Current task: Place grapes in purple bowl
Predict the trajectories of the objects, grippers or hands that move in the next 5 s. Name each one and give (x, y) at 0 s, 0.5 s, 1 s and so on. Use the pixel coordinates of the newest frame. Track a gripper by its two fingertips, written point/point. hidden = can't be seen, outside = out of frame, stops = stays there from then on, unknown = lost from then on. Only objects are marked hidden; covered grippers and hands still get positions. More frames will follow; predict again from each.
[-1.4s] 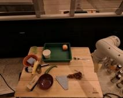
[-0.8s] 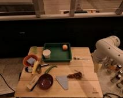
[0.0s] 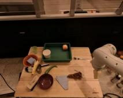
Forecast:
robot's right gripper: (96, 79)/(92, 64) (96, 81)/(91, 67) (94, 83)/(89, 69) (92, 84)/(87, 70) (90, 85)/(85, 71) (89, 86)/(83, 72) (88, 85)/(82, 72) (87, 85)/(82, 72) (87, 85)/(81, 72) (87, 84)/(80, 72) (86, 83)/(80, 73)

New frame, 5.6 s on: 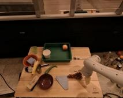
robot's right gripper: (87, 84)/(79, 73) (87, 84)/(79, 73) (87, 84)/(79, 73) (87, 84)/(79, 73) (88, 84)/(78, 74) (88, 84)/(78, 74) (88, 84)/(78, 74) (88, 84)/(78, 74) stops

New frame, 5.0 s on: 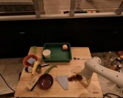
bunch of dark red grapes: (76, 78) (76, 78) (76, 78) (76, 79) (76, 79) (76, 79) (76, 80) (76, 80) (76, 81) stops
robot's right gripper: (89, 85)/(78, 75) (89, 85)/(78, 76) (89, 85)/(78, 76) (89, 86)/(78, 76) (89, 86)/(78, 77) (89, 86)/(78, 77) (90, 86)/(78, 77) (88, 86)/(77, 77) (85, 84)/(78, 78) (82, 82)/(81, 81) (82, 81)/(81, 80)

